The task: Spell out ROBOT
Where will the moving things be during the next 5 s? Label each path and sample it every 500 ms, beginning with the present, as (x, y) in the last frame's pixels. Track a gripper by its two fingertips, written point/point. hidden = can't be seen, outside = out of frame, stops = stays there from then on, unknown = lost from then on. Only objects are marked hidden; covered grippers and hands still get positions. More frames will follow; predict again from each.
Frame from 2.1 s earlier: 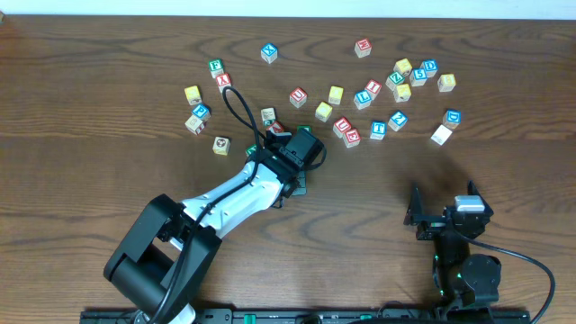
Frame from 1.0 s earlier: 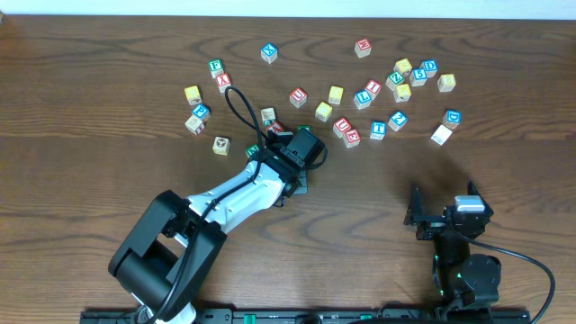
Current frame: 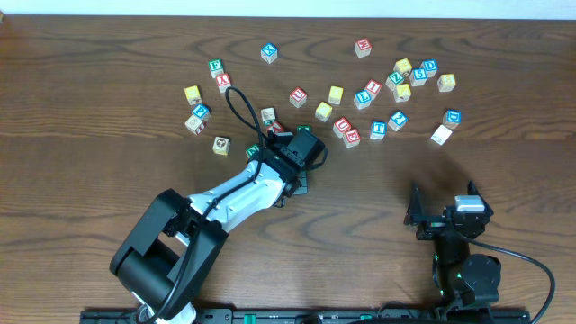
robot's left gripper: (273, 180)/(292, 180) (277, 174)/(296, 174) (275, 161)/(294, 161) (289, 157)/(296, 157) (309, 173)/(312, 174) (306, 183)/(309, 184) (299, 177)/(302, 178) stops

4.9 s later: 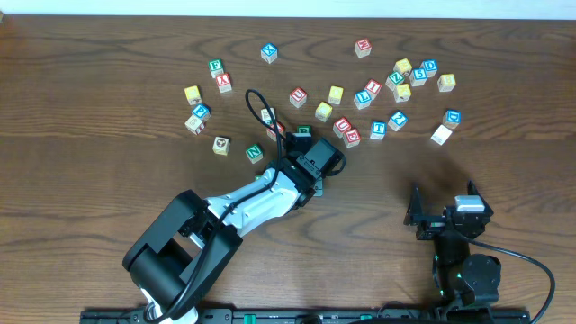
robot's left gripper: (297, 177)/(299, 177) (297, 173)/(299, 173) (290, 174)/(291, 174) (286, 176)/(287, 176) (285, 176)/(286, 176) (285, 177)/(286, 176) (284, 178)/(285, 178) (285, 177)/(286, 177) (294, 171)/(296, 171) (296, 164)/(298, 164) (284, 152)/(312, 159)

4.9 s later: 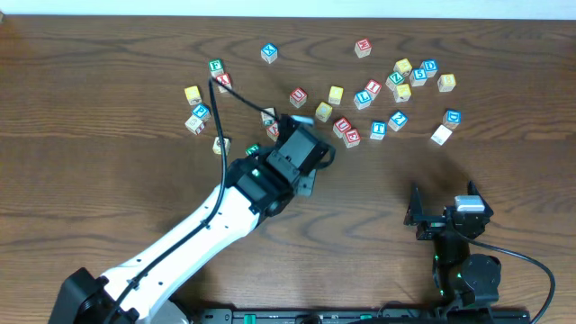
robot's left gripper: (281, 159)/(306, 166) (300, 123)/(329, 127) (295, 140)/(319, 140) (293, 130)/(317, 132) (295, 124)/(319, 128) (297, 129)/(320, 133) (296, 128)/(318, 132) (297, 126)/(318, 130) (295, 126)/(316, 130) (294, 130)/(314, 133) (294, 131)/(313, 133)

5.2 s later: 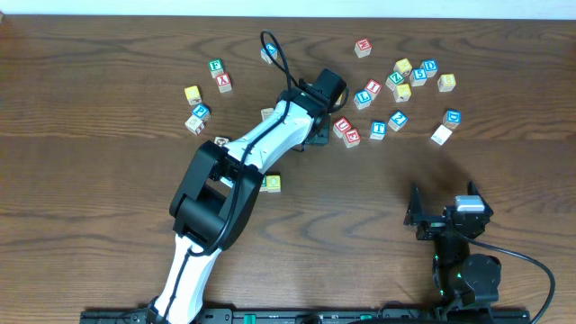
robot's left gripper: (294, 131)/(313, 134) (295, 133)/(311, 135) (299, 131)/(309, 132) (295, 110)/(307, 113) (289, 155)/(302, 158) (299, 166)/(310, 168) (299, 177)/(309, 177) (296, 178)/(306, 178) (292, 178)/(302, 178) (285, 179)/(295, 178) (281, 180)/(291, 179)

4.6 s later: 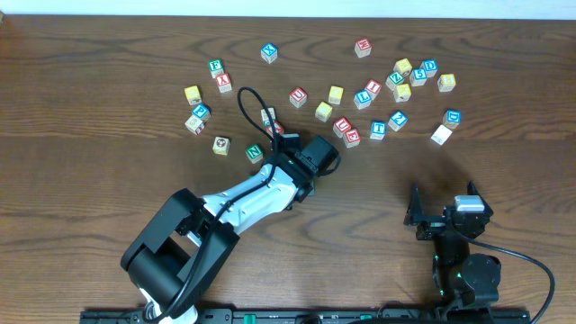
robot's left gripper: (282, 180)/(292, 180) (281, 180)/(291, 179) (282, 181)/(293, 181) (282, 182)/(292, 181) (280, 185)/(294, 184) (281, 184)/(296, 183) (281, 184)/(296, 183) (280, 184)/(297, 182) (280, 183)/(298, 182) (281, 178)/(299, 176) (272, 169)/(302, 170)

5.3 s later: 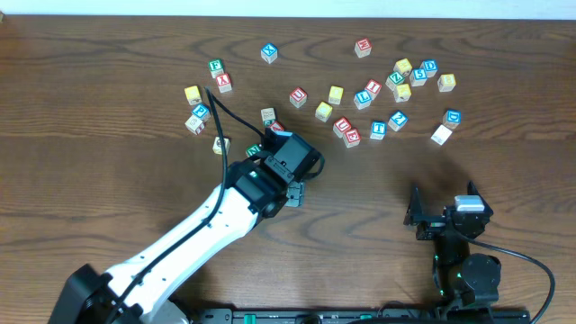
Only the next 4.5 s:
robot's left gripper: (260, 178)/(293, 182) (226, 175)/(274, 191) (196, 189)/(248, 205) (202, 177)/(251, 189) (183, 177)/(230, 182) (184, 177)/(231, 183) (166, 179)/(214, 190) (156, 180)/(205, 192) stops
robot's right gripper: (416, 183)/(465, 182) (415, 183)/(465, 182) (415, 183)/(465, 182) (415, 183)/(465, 182) (415, 183)/(465, 182) (415, 183)/(465, 182) (415, 183)/(465, 182) (410, 184)/(459, 181) (405, 166)/(457, 151) (358, 108)/(400, 96)

